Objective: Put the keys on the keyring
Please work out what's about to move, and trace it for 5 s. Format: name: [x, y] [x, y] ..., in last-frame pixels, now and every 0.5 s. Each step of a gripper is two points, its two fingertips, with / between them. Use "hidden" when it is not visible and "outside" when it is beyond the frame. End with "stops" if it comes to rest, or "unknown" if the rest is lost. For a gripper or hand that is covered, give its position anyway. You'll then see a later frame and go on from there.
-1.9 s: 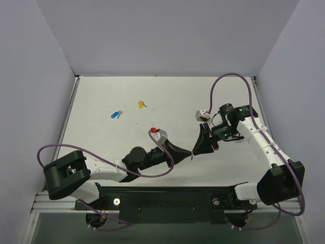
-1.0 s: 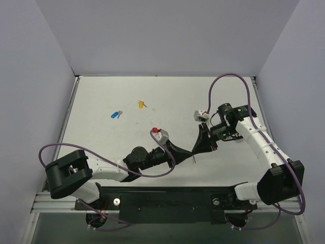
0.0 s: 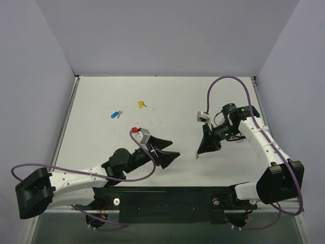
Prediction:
key with black tag: [197, 155] [207, 156] [217, 158] [216, 153] stops
robot's left gripper: [172, 142]/[179, 152] [146, 129]/[158, 138] [143, 134]/[154, 146] [142, 134]/[153, 146] [142, 134]/[153, 146] [142, 134]/[154, 146] [140, 133]/[152, 145] [133, 133]/[146, 143] stops
robot's right gripper: [198, 153]/[198, 152] [216, 160]/[217, 159] [221, 155]/[222, 154] [214, 148]/[214, 147] [213, 147]/[214, 147] [213, 146]/[216, 143] [227, 130]/[232, 129] [231, 129]/[236, 130] [243, 126]/[248, 126] [247, 137]/[252, 137] [247, 140]/[252, 138]

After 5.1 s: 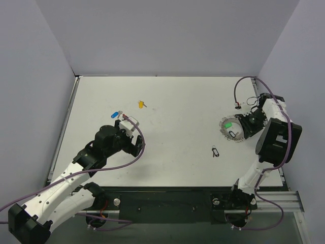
robot's right gripper: [246, 139]/[250, 137] [243, 139]/[246, 137] [241, 139]/[243, 137] [240, 139]/[242, 138] [239, 140]/[241, 139] [241, 138]/[242, 137] [241, 137]/[242, 137] [241, 137]/[243, 137] [246, 135]/[248, 134] [249, 139]/[252, 137] [247, 135]/[250, 133]

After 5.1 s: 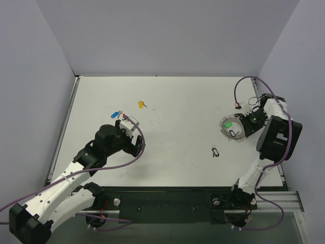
robot's right gripper: [246, 137]/[249, 135] [244, 143]/[247, 141] [245, 141]/[248, 139] [245, 137]/[248, 135] [244, 134]/[247, 132] [244, 134]/[247, 133] [244, 136]/[247, 134] [243, 137]/[246, 135] [242, 138]/[245, 137] [242, 139]/[244, 138] [241, 139]/[242, 138]

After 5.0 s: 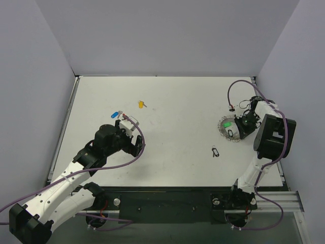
large metal keyring with tags: [232, 128] [224, 125] [216, 123] [191, 138] [172, 150] [172, 155] [175, 158] [173, 157] stops
robot's left gripper: [131, 134]/[144, 144] [132, 134]/[145, 144] [133, 130]/[145, 142] [136, 131]/[146, 144] [148, 137]/[152, 142] [164, 145]/[167, 150] [168, 147]/[171, 152] [170, 148]/[172, 152] [172, 149]/[173, 151] [173, 150]/[173, 150] [170, 151]/[170, 151]
robot's right gripper: [241, 139]/[242, 138] [246, 124]/[247, 124] [223, 111]/[224, 110] [188, 123]/[189, 121] [175, 144]/[174, 143] [173, 148]/[173, 147] [172, 149]/[172, 148] [172, 149]/[172, 148] [172, 150]/[172, 148] [172, 150]/[172, 148] [176, 145]/[175, 141]

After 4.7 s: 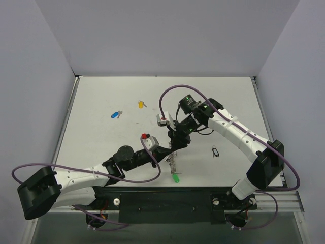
large metal keyring with tags: [172, 158] [171, 159] [170, 160] [169, 160] [168, 160] [169, 160] [167, 158] [165, 157] [166, 160] [167, 162] [169, 162]
robot's left gripper: [172, 151]/[172, 151] [169, 152]/[169, 152] [169, 153]/[169, 153] [168, 154]/[168, 154] [168, 154]/[168, 154] [168, 154]/[168, 154] [165, 151]/[165, 151] [164, 150]/[164, 150] [165, 155]/[165, 155] [166, 156]/[166, 156] [168, 156]/[168, 156]
robot's right gripper: [172, 150]/[171, 147] [175, 148]/[174, 142] [175, 153]/[173, 146] [173, 151]/[172, 144] [170, 148]/[170, 142] [168, 146]/[169, 141] [171, 149]/[171, 144] [174, 155]/[173, 150] [181, 157]/[176, 147] [180, 160]/[174, 152] [176, 157]/[172, 150]

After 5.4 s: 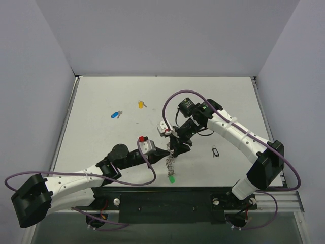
large metal keyring with tags: [171, 159] [169, 158] [166, 152] [166, 154] [170, 156] [171, 151] [176, 143] [177, 140] [172, 148] [173, 151] [173, 154]
robot's left gripper: [169, 152]/[169, 152] [168, 151]/[168, 151] [164, 145]/[164, 145] [165, 144]/[165, 144] [170, 147]/[170, 147] [171, 142]/[171, 142] [175, 134]/[175, 134] [177, 126]/[177, 126] [172, 135]/[172, 135] [169, 150]/[169, 150] [172, 150]/[172, 150]
robot's right gripper: [173, 156]/[170, 150] [177, 152]/[175, 145] [177, 150]/[175, 143] [174, 141]/[174, 135] [184, 128]/[185, 124] [186, 127]/[187, 123] [188, 126]/[189, 122] [190, 126]/[191, 122] [194, 125]/[195, 120] [188, 144]/[182, 132] [182, 151]/[176, 144]

